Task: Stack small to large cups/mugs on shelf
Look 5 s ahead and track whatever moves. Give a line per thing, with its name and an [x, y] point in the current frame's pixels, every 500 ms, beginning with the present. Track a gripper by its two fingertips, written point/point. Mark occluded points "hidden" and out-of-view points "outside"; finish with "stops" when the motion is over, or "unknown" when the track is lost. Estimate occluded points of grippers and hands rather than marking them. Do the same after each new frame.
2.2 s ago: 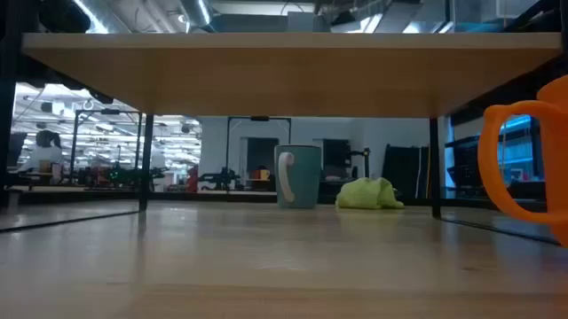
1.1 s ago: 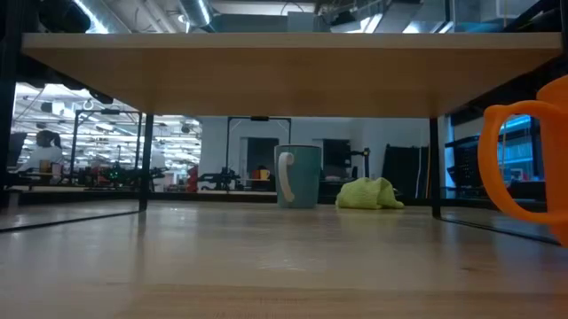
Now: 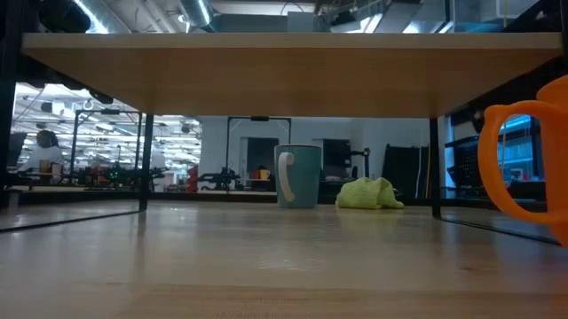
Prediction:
right gripper: [472, 119]/[479, 124] [476, 117]/[482, 122] [457, 69]/[467, 73] [360, 45]/[379, 49] [308, 68]/[329, 73] [289, 101]/[308, 106] [279, 134]/[296, 139] [269, 149]/[287, 152] [272, 149]/[289, 151] outside outside

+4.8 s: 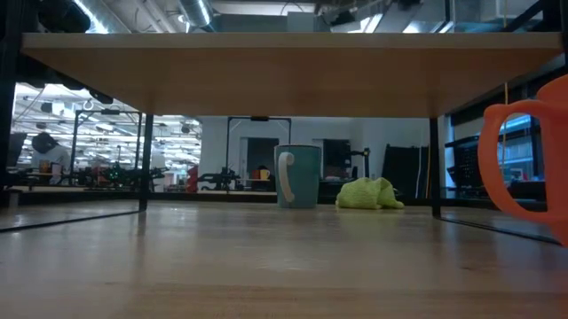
orange mug: [550, 162] [550, 162] [550, 162] [542, 162] [527, 162] [523, 164] [516, 163] [504, 161] hidden hidden hidden
wooden shelf with black metal frame: [291, 78] [291, 78] [291, 78] [291, 78] [291, 78] [291, 78] [286, 78] [279, 78] stops

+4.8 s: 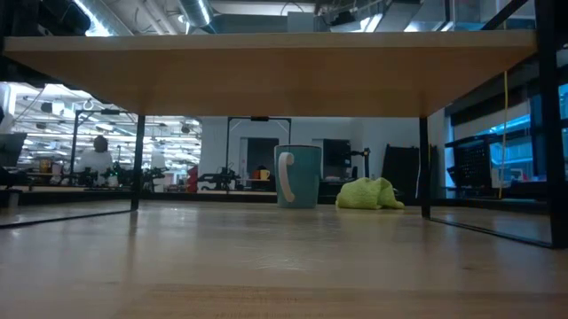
orange mug: hidden hidden [421, 13] [416, 13] [410, 14] stops

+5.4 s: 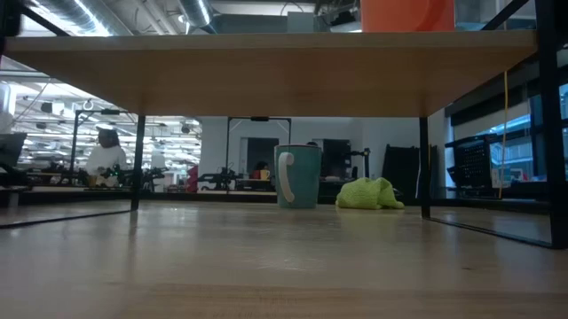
black mug: hidden hidden hidden hidden hidden hidden hidden hidden hidden [264, 7] [277, 12]

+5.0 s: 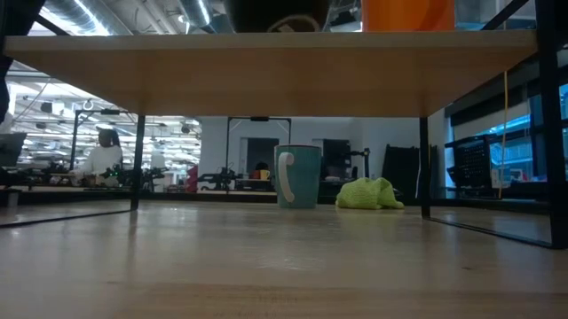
black mug: [277, 12] [265, 16] [263, 16] [267, 15] [274, 13] [271, 14] [269, 16] [267, 16] [264, 16] stops

